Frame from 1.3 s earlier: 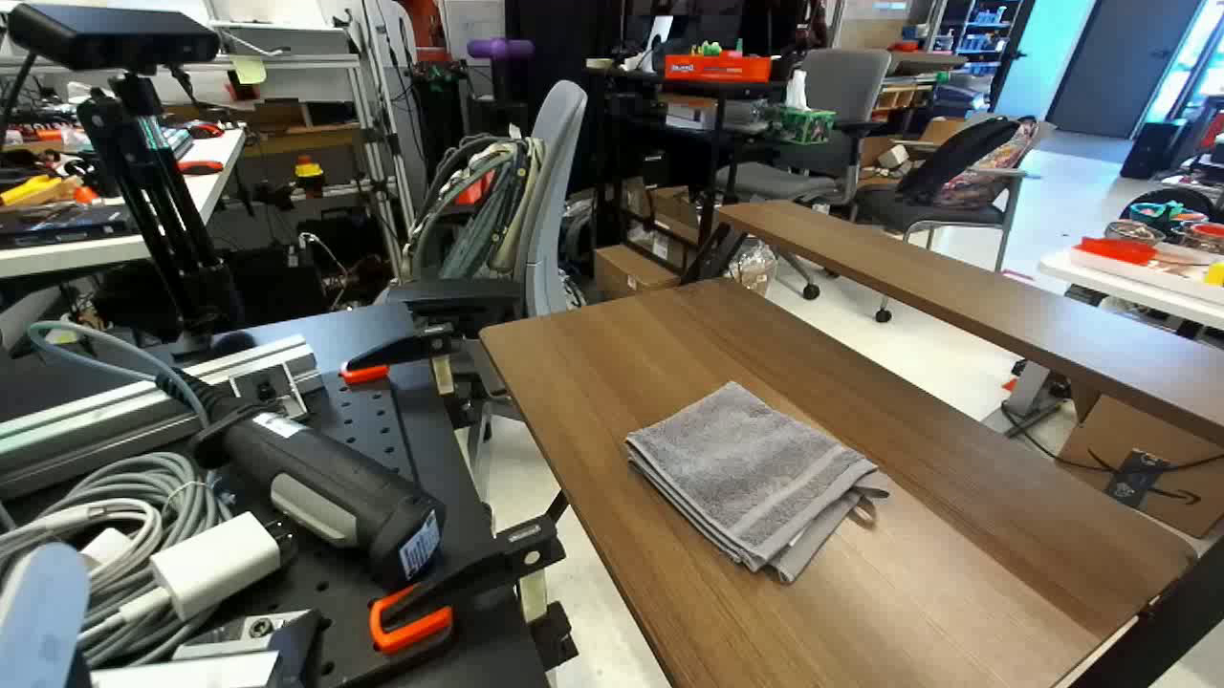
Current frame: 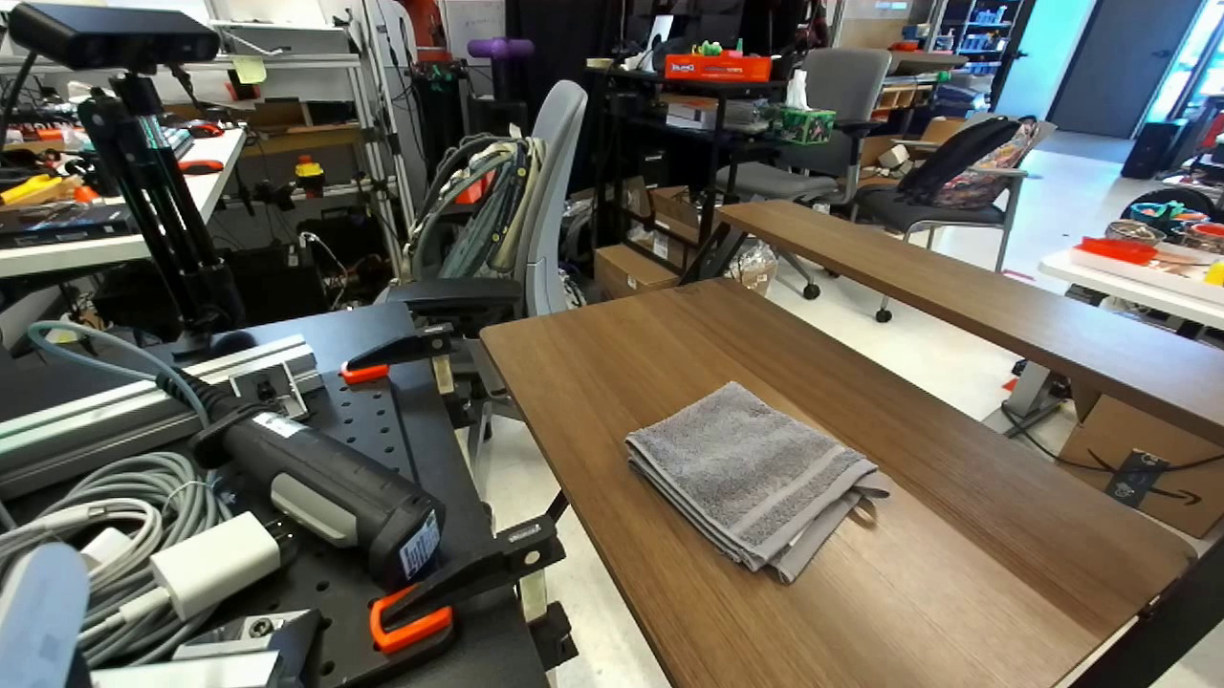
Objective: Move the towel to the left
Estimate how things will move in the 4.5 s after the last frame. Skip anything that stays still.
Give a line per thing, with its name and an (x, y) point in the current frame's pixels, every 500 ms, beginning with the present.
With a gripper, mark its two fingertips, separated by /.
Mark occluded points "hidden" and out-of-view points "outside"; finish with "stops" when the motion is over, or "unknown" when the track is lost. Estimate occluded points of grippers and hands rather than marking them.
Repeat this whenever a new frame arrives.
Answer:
folded gray towel: (753, 478) (753, 478) (753, 478) (753, 478) (753, 478) (753, 478) (752, 478) (724, 441) (694, 401) (673, 376)
gripper: outside (678, 101)/(626, 79) (724, 327)/(676, 271) (729, 363)/(681, 303) (728, 377)/(686, 317) (747, 451)/(709, 387) (737, 509)/(702, 444) (717, 475)/(682, 423) (680, 420)/(651, 382) (654, 387)/(630, 356)

